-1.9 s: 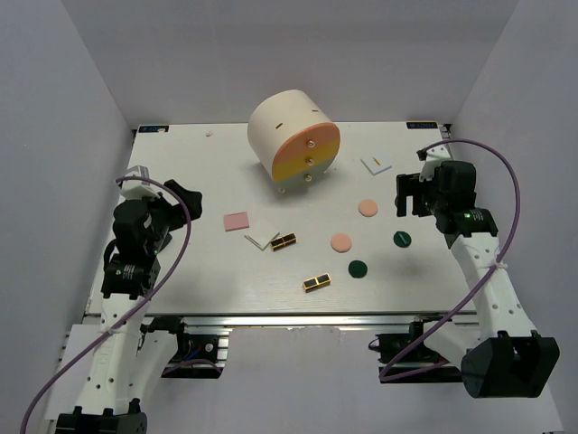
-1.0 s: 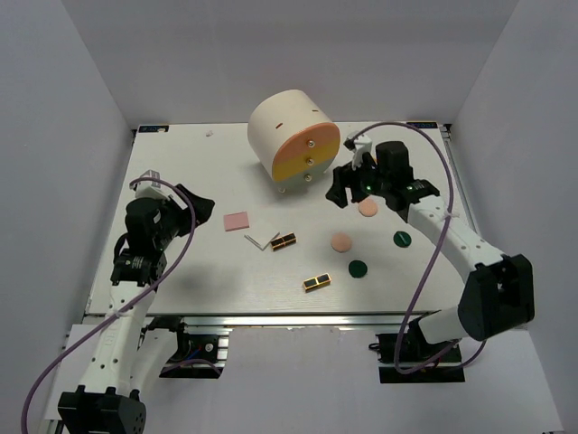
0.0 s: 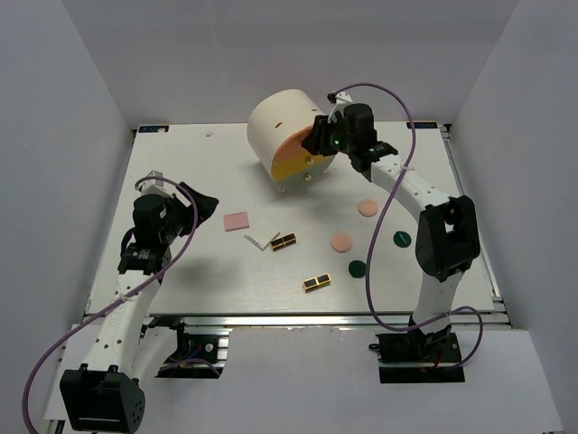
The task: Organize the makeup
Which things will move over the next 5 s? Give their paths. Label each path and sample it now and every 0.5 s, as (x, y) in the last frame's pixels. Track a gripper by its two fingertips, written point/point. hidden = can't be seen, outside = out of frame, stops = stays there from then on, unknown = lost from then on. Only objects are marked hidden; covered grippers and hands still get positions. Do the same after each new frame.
orange drawer: (301, 137) (300, 136) (312, 151) (316, 155) stops
pink rectangular palette: (236, 222) (236, 222) (236, 222) (236, 222) (236, 222) (236, 222) (236, 222) (234, 222) hidden hidden (305, 155)
robot's left gripper: (199, 213)/(216, 200) (202, 216)/(219, 201) (216, 227)/(236, 213) (215, 215)/(240, 206) (224, 223)/(250, 220) (221, 221)/(247, 218) (221, 222)/(245, 218) (220, 223)/(243, 219) (240, 143)/(264, 139) (294, 133)/(317, 122) (290, 155)/(314, 143)
robot's right gripper: (303, 143)/(312, 142) (306, 144)/(311, 142) (323, 162)/(329, 160) (319, 165)/(335, 160) (320, 173)/(338, 168) (323, 177)/(345, 168) (327, 178)/(348, 169) (327, 185)/(350, 172) (347, 199)/(348, 198) (348, 203)/(350, 200) (349, 204)/(352, 201)

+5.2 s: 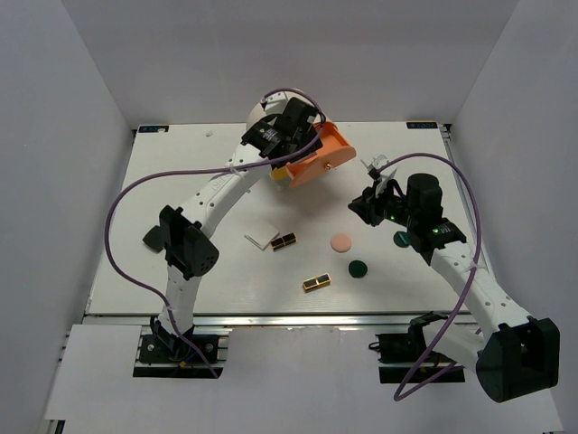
pink rectangular palette: (305, 155) (304, 164) stops
white palette with yellow mark: (376, 163) (376, 163) (376, 163) (376, 163) (376, 163) (376, 163) (376, 163) (376, 157) (378, 135) (341, 119) (326, 128)
robot's left gripper: (288, 156)/(312, 144) (287, 157)/(315, 143) (277, 140)/(306, 127) (213, 190)/(240, 175) (210, 219)/(235, 201) (212, 220)/(237, 203) (210, 226)/(235, 208) (210, 232)/(234, 214) (206, 235)/(229, 216) (201, 238)/(225, 220) (199, 239)/(223, 220)
robot's right gripper: (349, 204)/(352, 201) (346, 205)/(353, 199) (377, 180)/(384, 178) (373, 161)/(396, 155) (368, 164)/(388, 155) (367, 167)/(387, 158) (370, 168)/(387, 160) (370, 171)/(388, 163) (373, 143)/(394, 136) (336, 127)/(355, 117) (319, 140)/(337, 130)

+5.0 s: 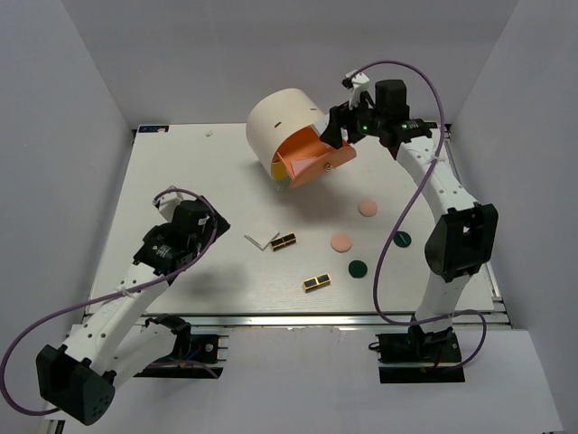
white palette with yellow mark: (326, 128) (320, 138) (323, 148) stops
black square compact: hidden hidden hidden (157, 239) (157, 239) (156, 237) (201, 206) (260, 147) (299, 142) (301, 153) (300, 155)
robot's left gripper: (199, 238)/(223, 220) (197, 241)/(220, 222) (181, 241)/(204, 220) (154, 254)/(176, 235) (149, 255)/(170, 237) (145, 240)/(161, 226) (179, 221)/(195, 207) (251, 143)/(266, 128) (286, 142)/(304, 126) (286, 153)/(308, 135) (282, 136)/(307, 117)
robot's right gripper: (321, 137)/(339, 127) (315, 147)/(333, 136) (315, 147)/(335, 134) (354, 138)/(373, 124) (358, 153)/(378, 140) (359, 152)/(378, 139) (361, 155)/(380, 143) (371, 154)/(371, 154) (372, 159)/(372, 159) (372, 159)/(372, 159) (346, 191)/(353, 174)

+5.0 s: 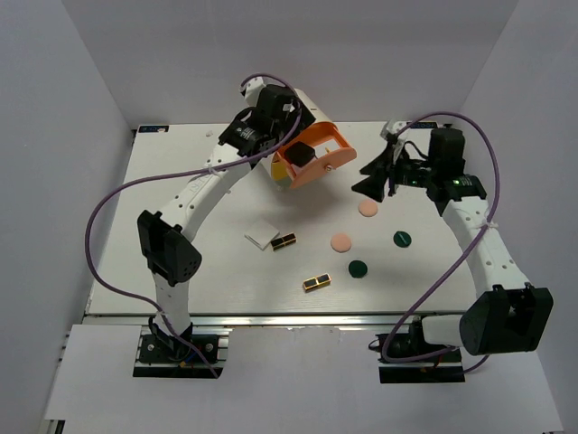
plain white square palette: (262, 234) (262, 234) (262, 234) (262, 234) (262, 234) (262, 235) (262, 236) (261, 235) (256, 216) (253, 164) (322, 118)
robot's left gripper: (284, 135)/(309, 116) (187, 186)/(211, 164) (168, 225)/(191, 202) (168, 235)/(190, 210) (169, 236)/(191, 211) (170, 238)/(192, 214) (170, 241)/(192, 216) (170, 244)/(192, 219) (166, 243)/(187, 219) (168, 242)/(188, 218) (178, 231)/(200, 210)
robot's right gripper: (351, 187)/(358, 171) (274, 258)/(278, 233) (248, 245)/(265, 224) (253, 237)/(270, 218) (252, 243)/(268, 224) (252, 244)/(267, 225) (253, 248)/(268, 228) (253, 247)/(266, 228) (244, 234)/(255, 213) (245, 182)/(257, 156) (320, 128)/(340, 116)

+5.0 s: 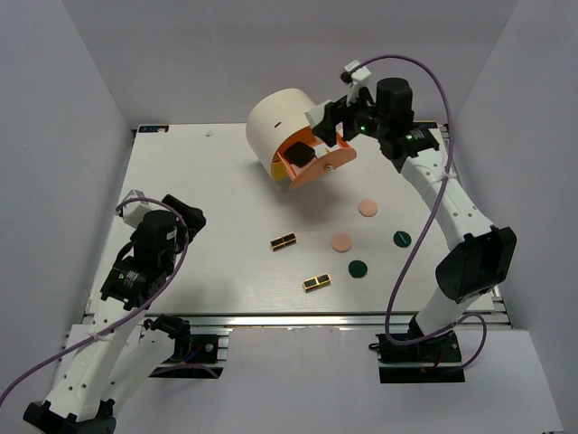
orange drawer: (316, 156) (316, 156) (316, 156) (316, 156) (316, 156) (315, 154) (312, 152) (303, 141) (297, 133) stops
pink rectangular palette: (304, 166) (304, 166) (304, 166) (304, 166) (304, 166) (303, 165) (301, 162) (292, 153) hidden hidden hidden
black square compact: (300, 155) (300, 155) (298, 154) (295, 152) (294, 151) (292, 150) (290, 148) (285, 141) hidden hidden hidden
plain white square palette: (322, 118) (327, 126) (326, 136) (322, 146) (321, 151) (320, 149) (318, 147) (308, 138) hidden hidden hidden
robot's left gripper: (177, 232)/(199, 210) (183, 228)/(205, 207) (184, 230)/(206, 210) (183, 230)/(205, 210) (183, 230)/(205, 210) (185, 229)/(208, 210) (186, 229)/(208, 210) (185, 229)/(208, 210) (186, 230)/(208, 210) (188, 230)/(209, 210) (194, 227)/(215, 207)
robot's right gripper: (311, 130)/(332, 116) (323, 134)/(343, 123) (316, 143)/(335, 132) (315, 146)/(335, 133) (322, 139)/(324, 136) (338, 179)/(338, 179) (333, 169)/(333, 169) (321, 150)/(321, 150) (312, 136)/(312, 136) (319, 147)/(319, 147) (308, 164)/(320, 160)

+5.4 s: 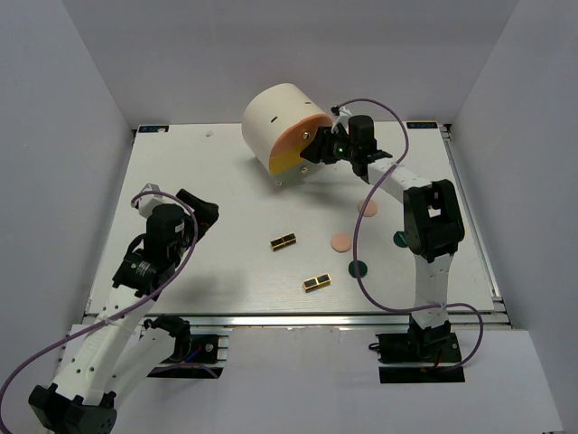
yellow drawer: (296, 147) (296, 147) (296, 147) (304, 156) (312, 163) stops
black and gold lipstick: (284, 241) (284, 241) (284, 241) (284, 241) (284, 241) (284, 241) (283, 241) (291, 218) hidden hidden hidden
robot's left gripper: (195, 226)/(215, 205) (196, 224)/(216, 204) (198, 224)/(217, 204) (217, 219)/(237, 202) (250, 235)/(273, 231) (268, 230)/(289, 242) (273, 237)/(286, 246) (280, 230)/(286, 234) (311, 156)/(318, 161) (300, 156)/(314, 167) (295, 149)/(299, 152)
robot's right gripper: (302, 154)/(311, 153) (302, 151)/(308, 150) (301, 152)/(307, 152) (310, 164)/(314, 164) (315, 180)/(329, 179) (335, 193)/(352, 181) (350, 203)/(362, 184) (354, 217)/(363, 190) (349, 221)/(350, 218) (336, 259)/(332, 235) (328, 278)/(316, 258)

